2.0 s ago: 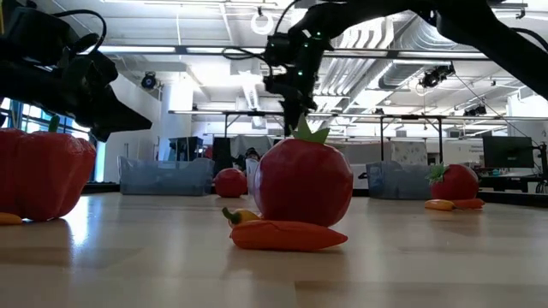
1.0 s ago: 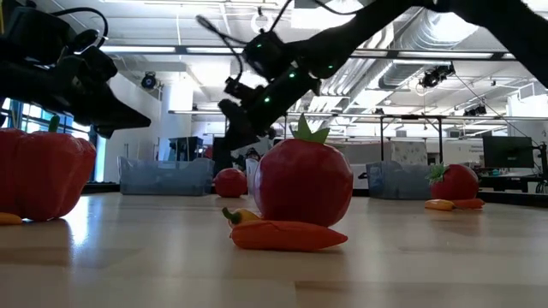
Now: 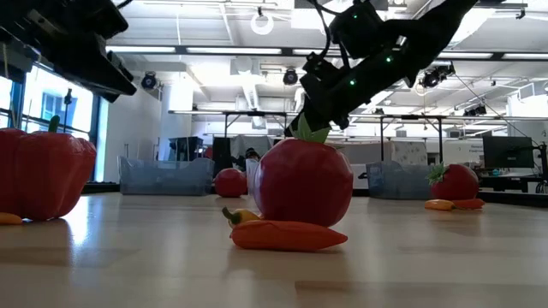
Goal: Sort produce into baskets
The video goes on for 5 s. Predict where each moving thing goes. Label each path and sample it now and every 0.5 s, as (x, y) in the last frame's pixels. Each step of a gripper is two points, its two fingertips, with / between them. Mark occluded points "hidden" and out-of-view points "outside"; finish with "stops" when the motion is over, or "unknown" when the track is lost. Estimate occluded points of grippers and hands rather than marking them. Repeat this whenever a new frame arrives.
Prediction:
red bell pepper: (44, 174) (44, 173) (45, 173) (61, 172) (167, 157) (233, 142) (252, 143) (259, 154) (267, 165) (269, 170) (268, 172)
robot's left gripper: (132, 91)/(132, 91) (94, 96)/(75, 87) (64, 138)/(38, 133) (73, 140)/(68, 139) (189, 127)/(189, 127) (237, 113)/(237, 113) (264, 121)/(264, 121) (269, 144)/(269, 144) (269, 151)/(269, 151) (267, 155)/(267, 155) (267, 160)/(267, 160)

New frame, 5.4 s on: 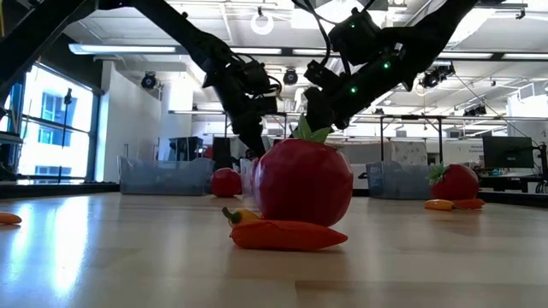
red tomato: (226, 183) (226, 183) (226, 183) (226, 183) (226, 183) (226, 183) (226, 183) (218, 184) (214, 184) (208, 183) (207, 183)
robot's left gripper: (265, 158)/(265, 158) (265, 154)/(265, 154) (264, 154)/(264, 156) (247, 132)/(247, 132) (230, 157)/(230, 157) (226, 166)/(226, 166) (222, 170)/(222, 170) (216, 166)/(216, 166) (214, 165)/(214, 165) (208, 155)/(207, 155) (215, 153)/(204, 152)
robot's right gripper: (290, 139)/(290, 139) (290, 139)/(290, 139) (290, 140)/(290, 140) (293, 144)/(293, 144) (302, 154)/(302, 154) (304, 156)/(304, 156) (308, 160)/(308, 160) (307, 161)/(307, 161) (312, 168)/(312, 168) stops

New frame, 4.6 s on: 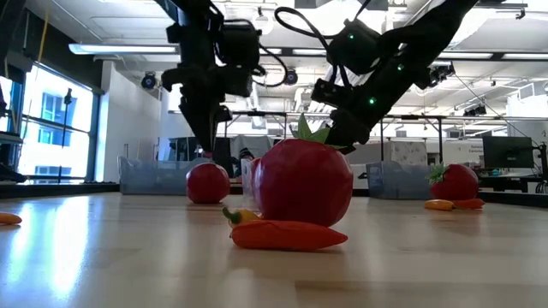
red tomato: (207, 183) (207, 183) (207, 183) (207, 183) (216, 176) (242, 144) (260, 108) (260, 99) (266, 99) (284, 104) (334, 107)
robot's left gripper: (209, 151)/(207, 150) (217, 152)/(206, 152) (215, 163)/(204, 162) (207, 179)/(196, 178) (216, 172)/(212, 162) (245, 145)/(241, 129) (256, 115)/(249, 94) (258, 109)/(250, 86) (264, 103)/(255, 80) (278, 118)/(270, 97) (290, 119)/(287, 109)
robot's right gripper: (312, 168)/(312, 168) (312, 168)/(312, 168) (312, 168)/(312, 168) (312, 168)/(312, 168) (310, 167)/(310, 167) (286, 138)/(287, 137) (267, 96)/(272, 87) (266, 93)/(260, 81) (271, 95)/(260, 87) (285, 99)/(280, 96) (328, 100)/(330, 99)

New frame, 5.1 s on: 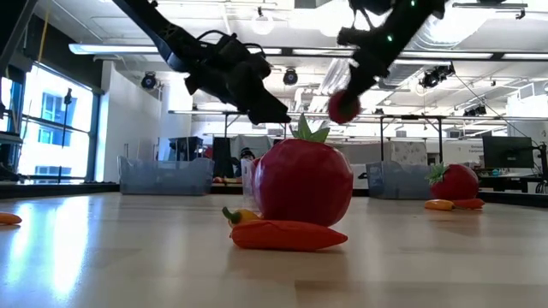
red tomato: (344, 107) (386, 139) (389, 155) (392, 170) (393, 179) (388, 178) (381, 171) (376, 168) (381, 180) stops
robot's left gripper: (289, 120)/(287, 111) (278, 124)/(278, 116) (277, 123)/(276, 116) (276, 123)/(276, 116) (275, 123)/(275, 115) (279, 122)/(279, 114) (279, 123)/(279, 117) (280, 123)/(281, 118) (281, 125)/(281, 119) stops
robot's right gripper: (342, 108)/(346, 106) (380, 139)/(392, 141) (382, 164)/(397, 168) (378, 178)/(395, 182) (385, 180)/(408, 180) (380, 176)/(399, 176) (365, 162)/(381, 162) (366, 166)/(383, 165) (365, 172)/(385, 171) (373, 152)/(384, 151) (400, 169)/(401, 169)

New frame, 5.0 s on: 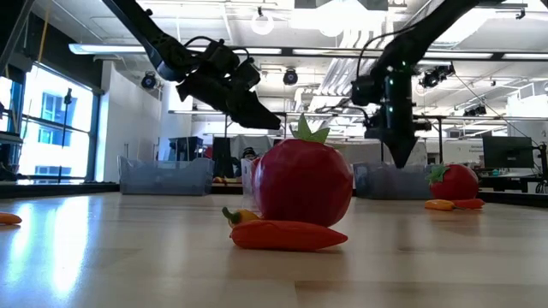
red tomato: (454, 184) (454, 184) (454, 184) (454, 184) (454, 184) (454, 184) (456, 184) (399, 141) (406, 158) (410, 174) (413, 182)
robot's right gripper: (400, 169)/(401, 169) (386, 182)/(386, 182) (375, 143)/(375, 143) (414, 123)/(414, 123) (451, 146)/(447, 146) (458, 177)/(441, 168) (456, 185)/(443, 179) (391, 138)/(399, 137) (397, 156)/(411, 154) (399, 173)/(414, 170) (397, 182)/(415, 177)

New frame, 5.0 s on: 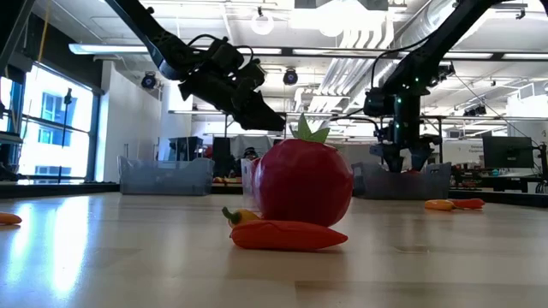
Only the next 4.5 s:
robot's left gripper: (283, 128)/(284, 123) (283, 128)/(284, 124) (285, 125)/(285, 123) (301, 103)/(301, 103) (305, 100)/(305, 100) (303, 92)/(303, 92) (303, 93)/(303, 93) (303, 96)/(303, 96) stops
robot's right gripper: (397, 182)/(415, 177) (391, 169)/(409, 162) (362, 149)/(363, 149) (365, 134)/(366, 134) (416, 120)/(417, 122) outside/(544, 93) outside outside outside outside

